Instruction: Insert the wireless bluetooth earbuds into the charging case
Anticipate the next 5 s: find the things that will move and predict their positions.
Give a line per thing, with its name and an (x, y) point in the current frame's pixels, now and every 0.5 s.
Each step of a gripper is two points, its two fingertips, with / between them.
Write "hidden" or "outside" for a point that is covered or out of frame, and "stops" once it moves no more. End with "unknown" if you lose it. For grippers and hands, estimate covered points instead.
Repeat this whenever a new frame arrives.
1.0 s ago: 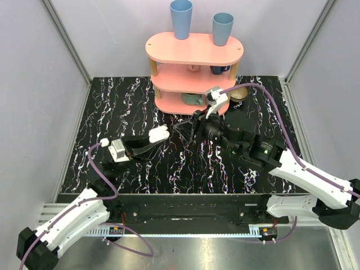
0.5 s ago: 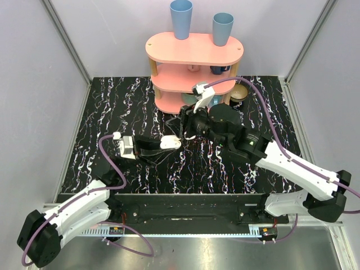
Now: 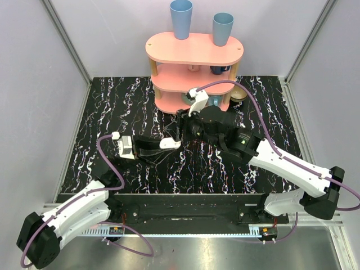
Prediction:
white oval charging case: (170, 143) (170, 142) (177, 141) (185, 141) (190, 142) (193, 144) (193, 145) (192, 147) stops
left gripper: (175, 149)/(170, 140) (175, 147)/(170, 140) (181, 146)/(176, 140) (188, 144)/(183, 139) (193, 144)/(188, 140) (196, 146)/(191, 142) (196, 147)/(191, 143) (197, 148)/(191, 143) (185, 151)/(182, 143) (172, 153)/(173, 143) (160, 156)/(164, 143)
right gripper: (177, 141)/(165, 129) (181, 144)/(173, 131) (200, 142)/(195, 129) (213, 143)/(208, 129) (215, 145)/(210, 130) (214, 145)/(210, 130) (214, 145)/(210, 130) (214, 145)/(211, 130) (222, 143)/(220, 130) (230, 141)/(230, 130) (238, 139)/(239, 130)

